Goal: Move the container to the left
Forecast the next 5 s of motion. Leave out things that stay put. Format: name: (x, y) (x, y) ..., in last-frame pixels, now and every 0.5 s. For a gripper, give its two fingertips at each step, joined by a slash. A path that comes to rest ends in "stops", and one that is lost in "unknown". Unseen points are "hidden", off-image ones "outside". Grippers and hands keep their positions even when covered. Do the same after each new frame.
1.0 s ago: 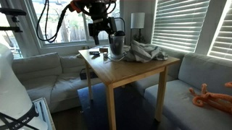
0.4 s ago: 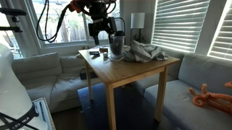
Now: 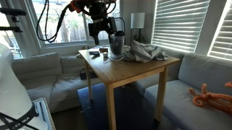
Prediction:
clear plastic container with dark contents: (117, 46) (117, 46) (117, 46) (117, 46) (117, 46) (117, 46) (115, 44) (112, 41) (110, 35) (101, 30) (94, 29)
gripper: (111, 43)/(99, 45) (109, 35)/(98, 34) (113, 29)/(105, 25) (114, 38)/(108, 33) (114, 42)/(110, 37) (114, 41)/(110, 36) (113, 43)/(111, 40) (111, 40)/(110, 40) (111, 31)/(111, 31) (104, 23)/(104, 23) (96, 27)/(96, 27)

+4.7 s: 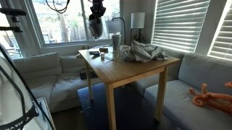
clear plastic container with dark contents: (96, 27) (92, 31) (87, 35) (83, 39) (81, 42) (82, 42) stops
gripper: (99, 24)/(99, 24) (94, 30)/(93, 30) (90, 32)/(89, 32) (87, 35)/(86, 35) (85, 38)/(85, 37) (86, 38)/(86, 38) (87, 38)/(87, 38) (90, 38)/(85, 37) (92, 33)/(82, 32) (88, 21)/(79, 22) (79, 10)/(74, 12)

